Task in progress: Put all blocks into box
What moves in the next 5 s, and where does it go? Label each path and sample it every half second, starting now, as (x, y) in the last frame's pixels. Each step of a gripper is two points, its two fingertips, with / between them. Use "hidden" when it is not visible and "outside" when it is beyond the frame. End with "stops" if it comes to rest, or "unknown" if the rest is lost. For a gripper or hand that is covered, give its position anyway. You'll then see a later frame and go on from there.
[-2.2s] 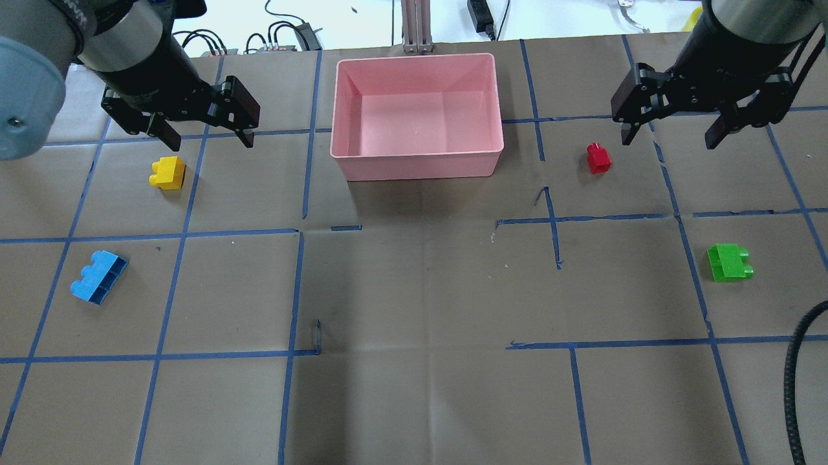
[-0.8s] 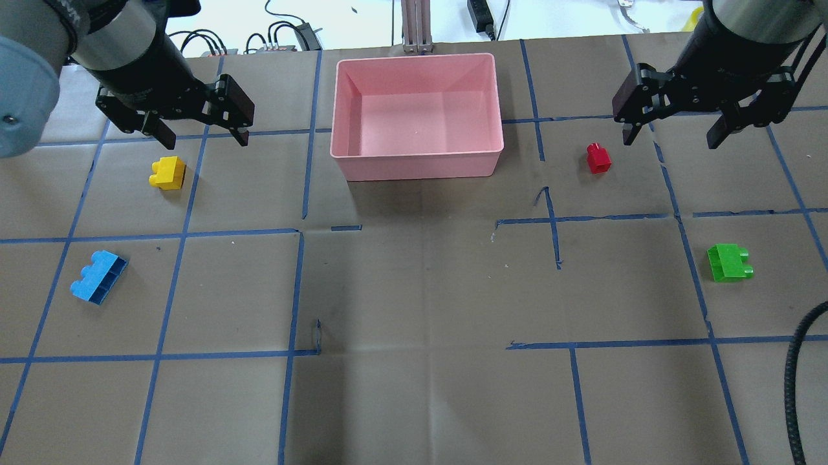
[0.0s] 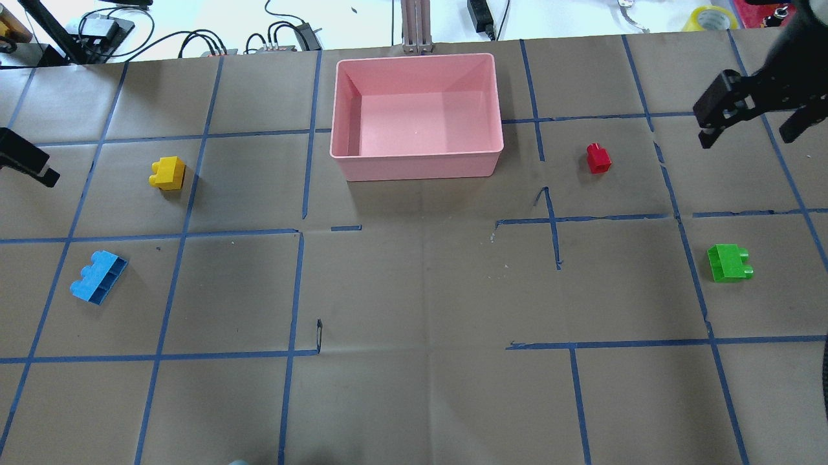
blue block: (98, 276) (98, 276) (98, 276) (98, 276) (98, 276) (98, 276) (98, 276) (98, 276) (98, 276) (78, 248) (67, 193)
robot's left gripper: (4, 172)/(56, 181) outside/(22, 206) (22, 200)/(51, 223) (54, 218)/(86, 235) (84, 242)/(116, 259) (91, 253)/(121, 270) (96, 258)/(125, 274) (92, 262)/(119, 278) (97, 265)/(117, 276) (81, 249)/(101, 260) (60, 183)/(85, 193)
robot's right gripper: (706, 145)/(780, 140) (777, 180)/outside (757, 204)/(817, 195) (749, 228)/(806, 225) (737, 247)/(790, 247) (725, 256)/(776, 256) (719, 262)/(769, 262) (714, 267)/(763, 267) (713, 268)/(761, 269) (712, 269)/(759, 269) (720, 267)/(752, 267)

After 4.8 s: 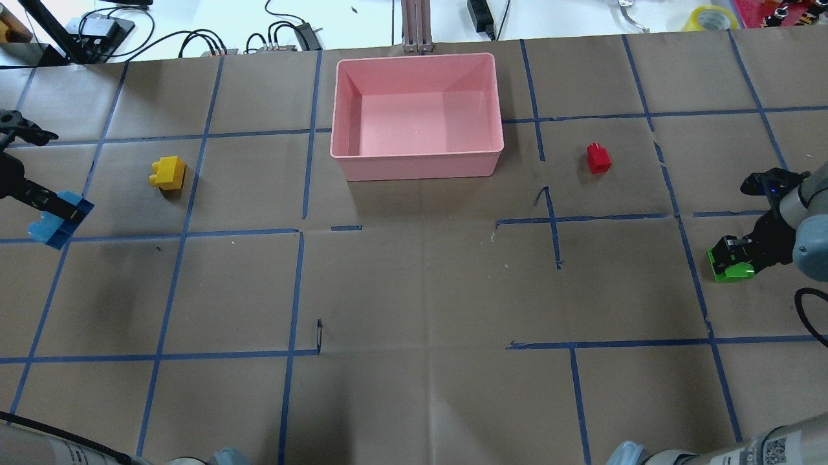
blue block: (60, 220) (116, 148) (235, 105) (346, 90) (383, 96) (387, 119) (389, 128) stops
green block: (730, 262) (742, 242) (747, 197) (736, 133) (693, 90) (627, 64) (544, 62) (477, 72) (422, 84) (427, 125) (432, 131)
robot's left gripper: (61, 208)/(84, 219) (102, 135)/(131, 139) (235, 88)/(268, 84) (353, 77)/(384, 69) (368, 92)/(397, 86) (354, 79)/(396, 70) (303, 55)/(352, 45) (191, 58)/(240, 50) (114, 93)/(160, 87) (129, 130)/(170, 124) (148, 164)/(187, 159)
robot's right gripper: (717, 270)/(750, 270) (730, 252)/(763, 252) (736, 209)/(771, 208) (724, 139)/(761, 140) (677, 91)/(713, 95) (606, 63)/(641, 72) (524, 60)/(556, 75) (439, 74)/(468, 91) (407, 82)/(436, 100) (404, 74)/(445, 99) (467, 60)/(515, 77)

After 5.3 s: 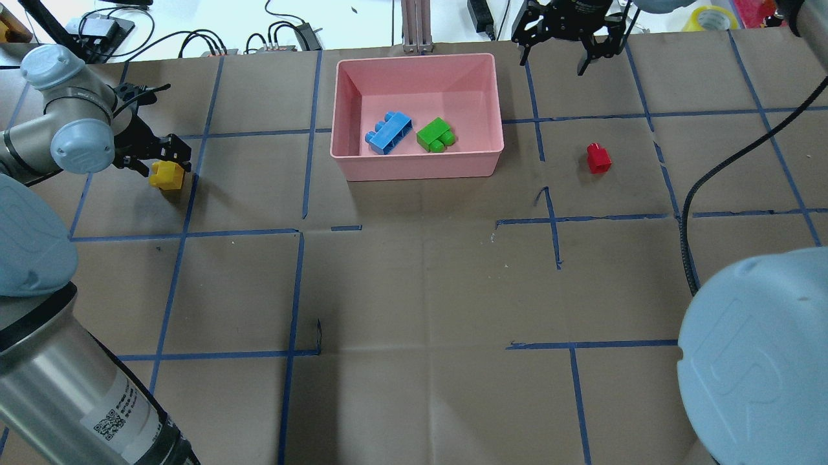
yellow block: (167, 173) (167, 173) (167, 173) (143, 145) (166, 97) (269, 71) (335, 84) (370, 107) (393, 123) stops
red block: (598, 158) (598, 158) (598, 158) (598, 158) (598, 158) (598, 158) (603, 142) (611, 119) (611, 96) (595, 72) (492, 85)
robot's left gripper: (150, 174)/(189, 169) (152, 180)/(189, 175) (157, 179)/(183, 176) (137, 159)/(164, 157) (143, 101)/(175, 98) (256, 78)/(289, 72) (360, 90)/(390, 82) (372, 99)/(404, 92) (330, 73)/(378, 65) (235, 66)/(292, 62) (190, 108)/(253, 108)
robot's right gripper: (523, 65)/(576, 74) (559, 97)/(610, 99) (576, 128)/(624, 129) (584, 142)/(629, 142) (578, 152)/(622, 152) (574, 166)/(616, 166) (584, 169)/(603, 169) (590, 150)/(607, 150) (605, 101)/(623, 101) (578, 84)/(597, 87) (478, 94)/(495, 102)

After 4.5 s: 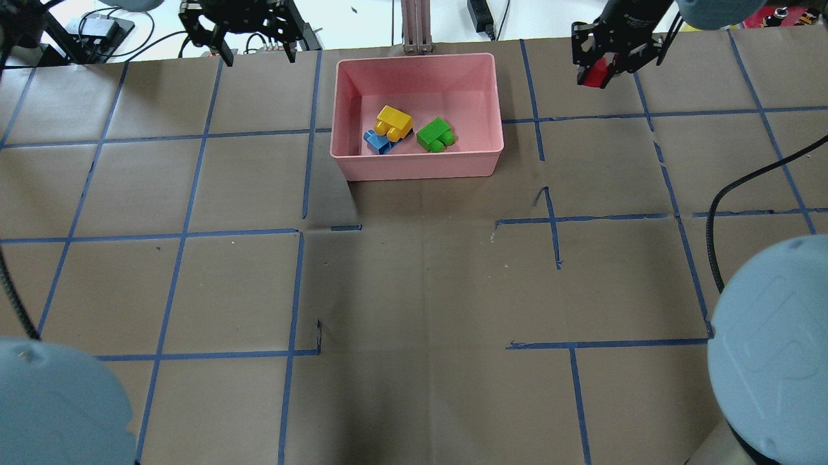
red block: (595, 72) (492, 85) (426, 94) (417, 131) (411, 155) stops
robot's left gripper: (235, 66)/(292, 62) (190, 108)/(253, 108) (179, 120)/(244, 124) stops
robot's right gripper: (578, 84)/(597, 87) (478, 94)/(495, 102) (415, 102)/(430, 112) (401, 99)/(439, 122) (431, 88)/(477, 107) (517, 80)/(577, 85) (567, 128)/(639, 127) (572, 172)/(643, 171) stops

